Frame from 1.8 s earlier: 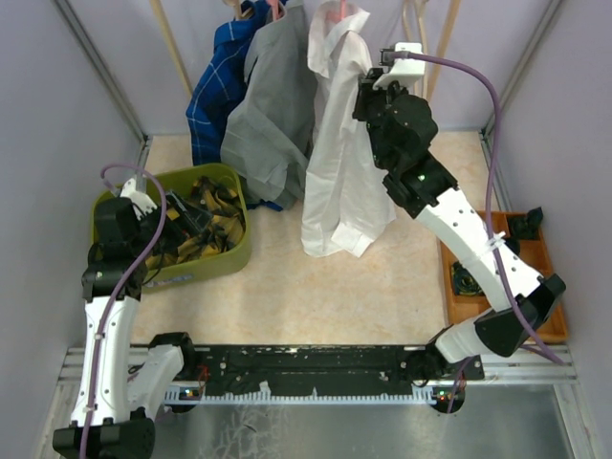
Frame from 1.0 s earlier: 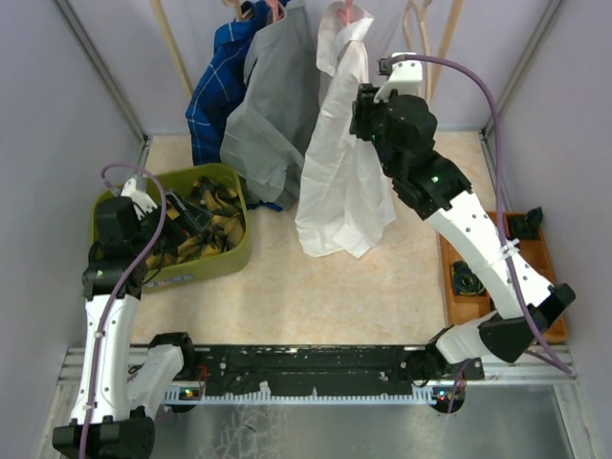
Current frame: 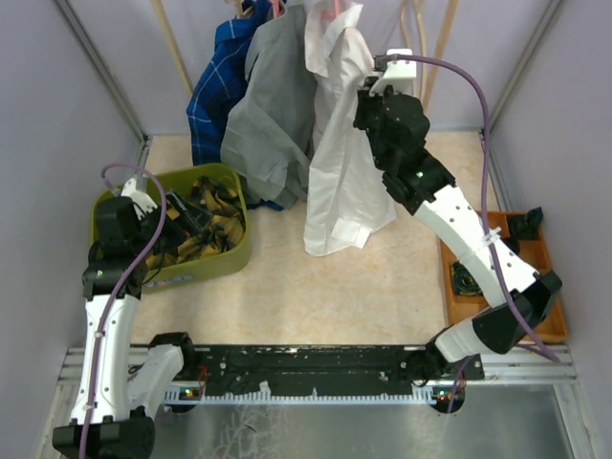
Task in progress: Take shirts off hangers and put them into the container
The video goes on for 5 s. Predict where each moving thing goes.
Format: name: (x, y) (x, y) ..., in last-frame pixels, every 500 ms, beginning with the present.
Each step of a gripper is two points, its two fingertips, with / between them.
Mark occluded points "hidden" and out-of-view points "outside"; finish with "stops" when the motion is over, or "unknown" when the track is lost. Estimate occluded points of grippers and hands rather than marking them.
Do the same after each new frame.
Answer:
white shirt: (346, 146) (355, 147) (363, 148) (384, 213) (342, 260) (338, 267) (336, 269) (335, 272) (333, 274) stops
pink plastic hanger: (343, 48) (351, 63) (359, 78) (363, 153) (302, 227) (294, 234) (291, 236) (292, 240) (294, 243) stops
robot's left gripper: (188, 229)/(211, 215) (189, 229)/(212, 215) (185, 220)/(208, 207) (208, 200)/(223, 198) (225, 202)/(231, 208) (252, 211)/(261, 211) (265, 213)/(276, 211) (278, 212)/(279, 211) (275, 222)/(278, 222) stops
robot's right gripper: (362, 88)/(365, 88) (383, 83)/(386, 84) (392, 119)/(394, 118) (423, 195)/(425, 193) (359, 235)/(361, 233) (345, 237)/(346, 236) (347, 239)/(348, 238) (347, 241)/(349, 239) (361, 241)/(382, 222) (378, 239)/(379, 239) (402, 226)/(403, 226)

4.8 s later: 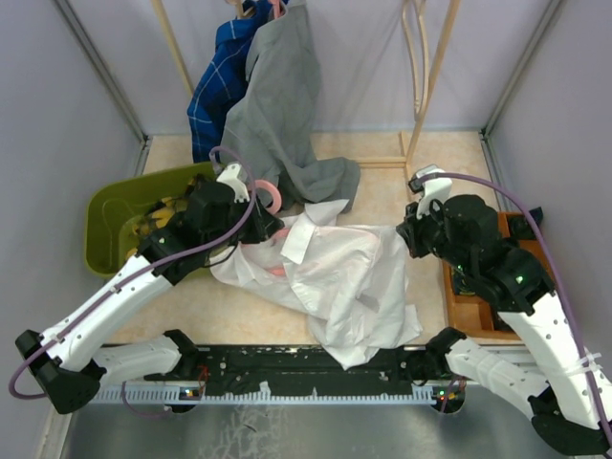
white shirt: (330, 275) (331, 279) (334, 281) (342, 287) (346, 286) (350, 287) (351, 291) (345, 292) (337, 296) stops
pink plastic hanger: (297, 245) (297, 244) (302, 245) (311, 250) (302, 247) (295, 244) (290, 239) (287, 227) (295, 231) (301, 240) (313, 243)
robot's left gripper: (276, 222)/(280, 222) (278, 222)/(282, 222) (282, 224)/(285, 224) (300, 232)/(303, 233) (296, 227)/(300, 228) (278, 220)/(282, 220) (278, 219)/(282, 219) (267, 209)/(271, 208) (277, 211)/(281, 211) (286, 218)/(290, 219) (281, 216)/(293, 219)
robot's right gripper: (400, 226)/(400, 226) (401, 238)/(407, 236) (355, 220)/(376, 205) (320, 240)/(328, 234) (337, 235)/(337, 235) (376, 234)/(376, 233) (395, 246)/(396, 245) (397, 257)/(398, 255) (384, 251)/(404, 226) (369, 251)/(380, 239) (376, 259)/(377, 257)

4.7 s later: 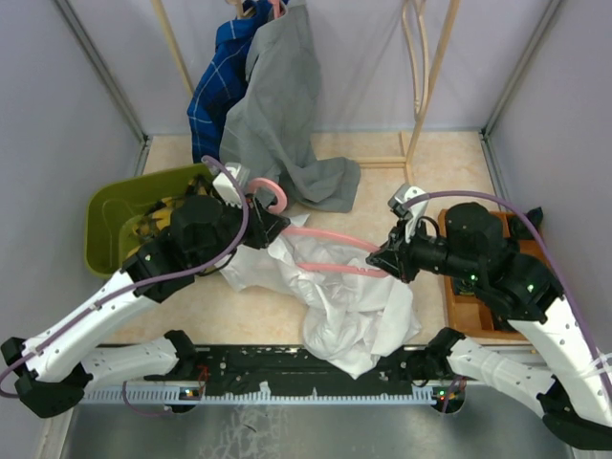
pink plastic hanger: (301, 242) (324, 245) (335, 244) (345, 244) (355, 243) (391, 200) (400, 156) (390, 114) (387, 80) (387, 51) (383, 43)
robot's left gripper: (284, 217)/(287, 218) (281, 219)/(297, 224) (283, 230)/(299, 234) (278, 227)/(278, 227) (268, 226)/(268, 226) (272, 228)/(272, 228) (325, 270)/(325, 270) (309, 254)/(329, 266) (280, 246)/(311, 256) stops
robot's right gripper: (368, 256)/(369, 254) (384, 259)/(386, 258) (399, 257)/(400, 256) (426, 252)/(428, 251) (427, 265)/(428, 264) (466, 248)/(468, 247) (448, 211)/(449, 210) (416, 180)/(418, 179) (408, 145)/(410, 144) (409, 98)/(411, 98) (402, 91)/(403, 91)

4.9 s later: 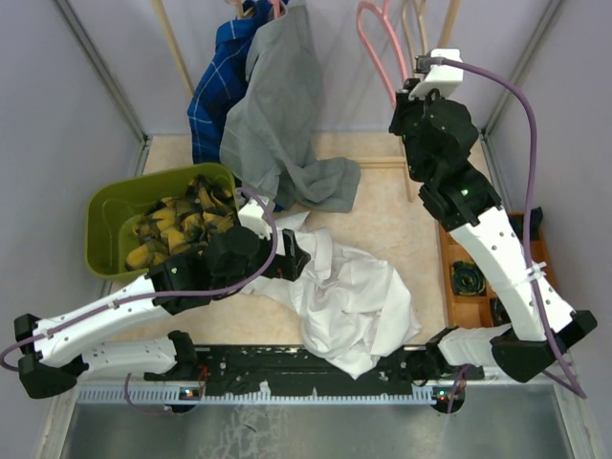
robot's left gripper: (276, 247)/(308, 255) (278, 244)/(310, 253) (278, 245)/(310, 253) (279, 245)/(311, 254) (305, 237)/(337, 250) (292, 289)/(318, 304) (305, 293)/(305, 293) (327, 269)/(333, 272) (336, 281)/(361, 292) (336, 289)/(364, 301) (341, 295)/(344, 297)
robot's right gripper: (402, 90)/(404, 90) (407, 82)/(409, 82) (395, 88)/(413, 87) (392, 144)/(429, 133) (391, 223)/(419, 223) (383, 227)/(410, 231) (366, 252)/(391, 257) (358, 268)/(369, 270) (385, 242)/(406, 246) (393, 237)/(421, 247) (395, 236)/(425, 248)

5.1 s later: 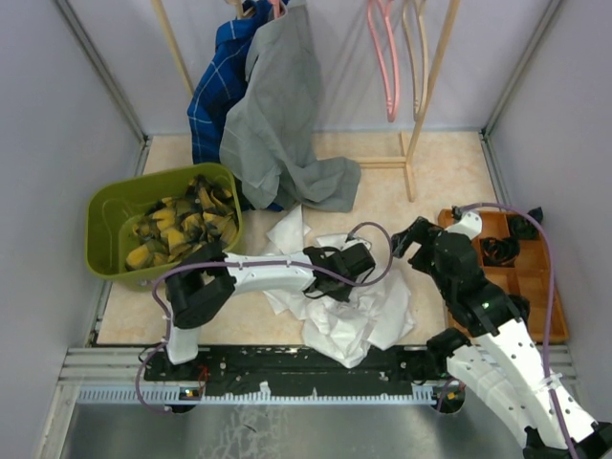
white shirt: (338, 290) (335, 285) (331, 290) (325, 293) (324, 293) (316, 289) (305, 258) (259, 202) (225, 212) (183, 225) (191, 232)
robot's left gripper: (340, 296)/(340, 296) (325, 267)/(325, 267) (327, 284)/(343, 293) (330, 294)/(356, 308) (325, 297)/(352, 311) (332, 300)/(338, 304) (310, 252)/(311, 253) (250, 200)/(251, 200) (194, 190)/(195, 190) (129, 207)/(130, 206) (154, 231)/(156, 231)
robot's right gripper: (395, 235)/(424, 248) (391, 243)/(406, 250) (371, 289)/(376, 292) (351, 289)/(357, 292) (381, 258)/(395, 265) (387, 260)/(405, 270) (387, 260)/(406, 270) (386, 257)/(405, 268) stops

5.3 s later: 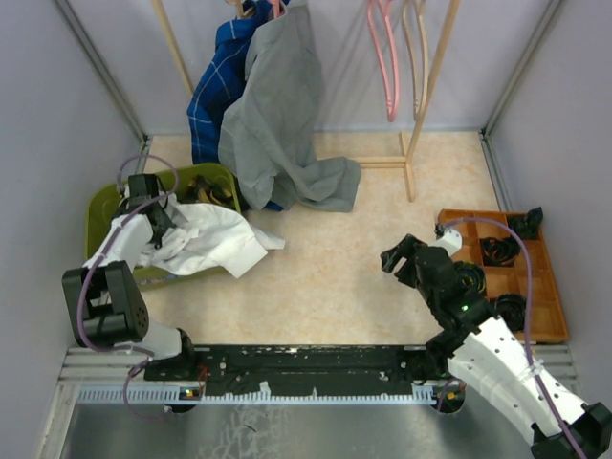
white shirt: (196, 237) (191, 233) (192, 232) (192, 232) (188, 231) (183, 231) (178, 230) (172, 229) (172, 229) (176, 228) (182, 228)
robot's left gripper: (160, 239)/(169, 234) (141, 232)/(143, 231) (147, 247)/(163, 237) (129, 222)/(157, 202) (183, 198)/(206, 190) (250, 226)/(276, 233) (237, 231)/(264, 241) (226, 223)/(252, 232) (236, 234)/(240, 236) (249, 232)/(249, 232) (217, 206)/(217, 206)

